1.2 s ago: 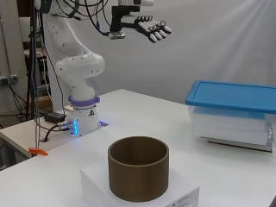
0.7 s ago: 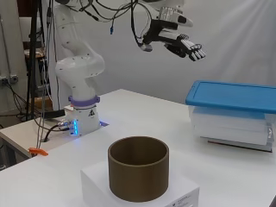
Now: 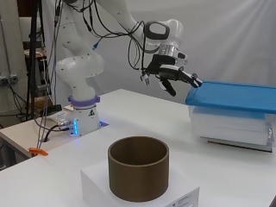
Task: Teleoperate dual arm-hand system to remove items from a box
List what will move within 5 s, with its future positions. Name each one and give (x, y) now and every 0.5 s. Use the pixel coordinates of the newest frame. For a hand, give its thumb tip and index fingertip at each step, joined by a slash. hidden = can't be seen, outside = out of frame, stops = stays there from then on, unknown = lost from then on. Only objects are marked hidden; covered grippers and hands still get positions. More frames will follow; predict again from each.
blue plastic lid: (238, 97) (238, 97) (238, 96) (271, 88) hidden hidden hidden hidden hidden hidden hidden
red and white snack packet: hidden hidden hidden (223, 103) (223, 103) (223, 103) (223, 103) (219, 100) (201, 96) (176, 92) (159, 102)
five-fingered robot hand: (174, 94)/(201, 83) (186, 100)/(211, 82) (188, 96)/(206, 85) (205, 53)/(222, 48) (207, 69)/(226, 70) (215, 71)/(237, 73) (220, 82)/(241, 87) (214, 95)/(231, 100) (194, 95)/(209, 97) (165, 90)/(182, 91) (149, 94)/(164, 100)

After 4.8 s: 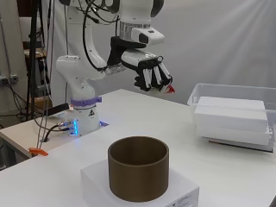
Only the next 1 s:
red and white snack packet: (161, 90) (157, 121) (153, 152)
five-fingered robot hand: (147, 88)/(165, 88) (152, 104)/(163, 118) (157, 120)/(161, 148)

